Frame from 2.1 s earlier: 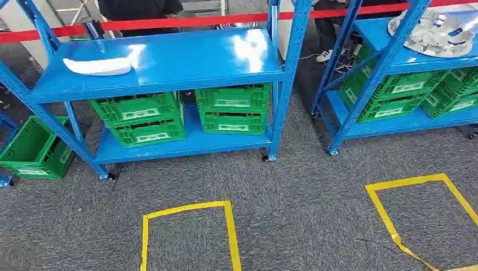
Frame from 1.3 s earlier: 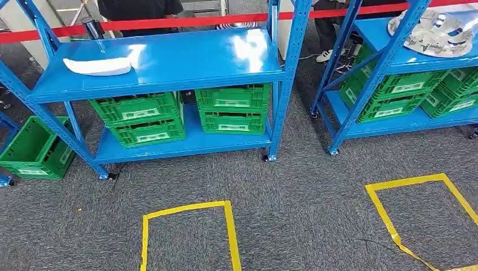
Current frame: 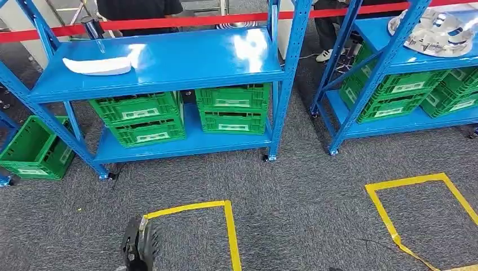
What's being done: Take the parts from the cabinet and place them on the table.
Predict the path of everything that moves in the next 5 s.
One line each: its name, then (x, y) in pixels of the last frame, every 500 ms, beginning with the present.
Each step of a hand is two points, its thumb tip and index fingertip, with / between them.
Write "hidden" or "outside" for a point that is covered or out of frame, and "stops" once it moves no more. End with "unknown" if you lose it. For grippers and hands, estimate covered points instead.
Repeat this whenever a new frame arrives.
white curved plastic part: (99, 67) (100, 65) (116, 59) (145, 49) (177, 43) (179, 43) (186, 43) (185, 44) (192, 42) (187, 45) (196, 50)
left robot hand: (134, 221)/(144, 216) (153, 190)/(210, 168) (153, 201)/(222, 177) (156, 201)/(228, 178) (156, 201)/(227, 179) (150, 206)/(225, 182) (148, 208)/(223, 181) (146, 208)/(221, 182) (146, 207)/(222, 180) (144, 208)/(222, 181) (140, 210)/(220, 181)

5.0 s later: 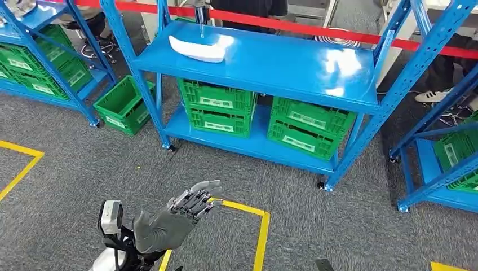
white curved plastic part: (196, 50) (175, 64) (181, 68) (190, 71) (223, 70) (256, 74) (298, 83) (332, 92) (374, 113) (374, 118) (381, 132)
left robot hand: (140, 210)/(220, 181) (139, 212)/(219, 182) (139, 213)/(219, 183) (138, 213)/(219, 181) (137, 211)/(219, 180) (138, 209)/(218, 180) (139, 207)/(218, 178) (138, 206)/(215, 177) (140, 202)/(213, 171) (136, 199)/(210, 169) (136, 196)/(211, 166)

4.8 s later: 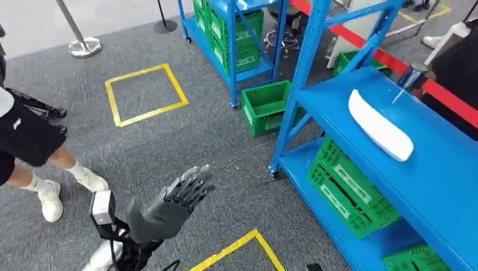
white curved plastic part: (379, 127) (385, 141) (395, 162) (395, 172) (378, 162) (350, 146) (317, 132) (288, 122) (254, 116) (220, 110) (208, 109)

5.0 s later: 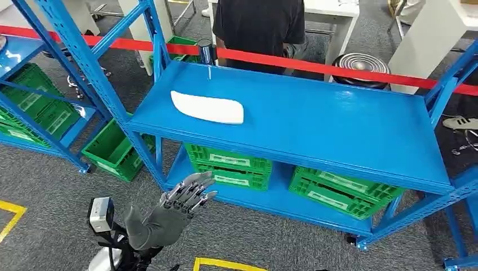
white curved plastic part: (208, 109) (214, 106) (202, 109) (202, 112) (202, 116) (199, 124) (196, 133) (191, 144) (188, 154) (194, 158) (185, 161)
left robot hand: (132, 205)/(212, 173) (134, 204)/(216, 171) (131, 207)/(216, 174) (131, 208)/(215, 173) (130, 208)/(213, 172) (131, 209)/(214, 174) (130, 211)/(213, 175) (128, 213)/(212, 176) (129, 213)/(213, 176) (159, 222)/(215, 172) (204, 219)/(208, 167)

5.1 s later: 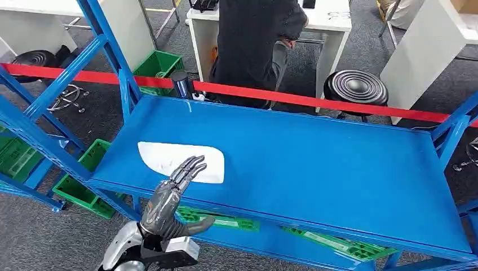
white curved plastic part: (183, 162) (191, 162) (179, 164) (188, 163) (181, 163) (187, 163) (183, 162) (190, 156) (199, 149) (208, 142) (196, 140)
left robot hand: (214, 219)/(207, 165) (206, 211)/(206, 165) (197, 208)/(201, 165) (187, 202)/(194, 161) (182, 195)/(189, 157) (179, 181)/(185, 146) (176, 176)/(186, 142) (183, 172)/(190, 142) (192, 169)/(193, 144) (200, 167)/(197, 146) (190, 175)/(186, 145)

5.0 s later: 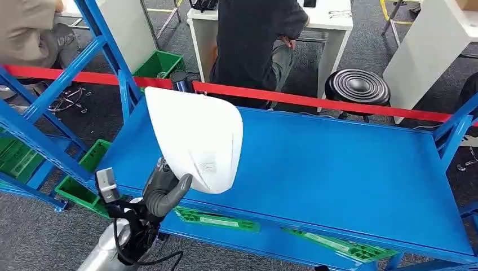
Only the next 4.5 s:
white curved plastic part: (196, 140) (187, 140) (179, 147) (181, 155) (178, 165) (182, 172) (194, 177) (195, 181) (199, 182) (209, 178)
left robot hand: (190, 175)/(186, 145) (181, 183)/(178, 150) (178, 192)/(173, 158) (178, 199)/(175, 165) (176, 207)/(173, 174) (180, 213)/(176, 180) (188, 217)/(186, 184) (188, 221)/(188, 187) (188, 222)/(191, 188) (192, 219)/(198, 185)

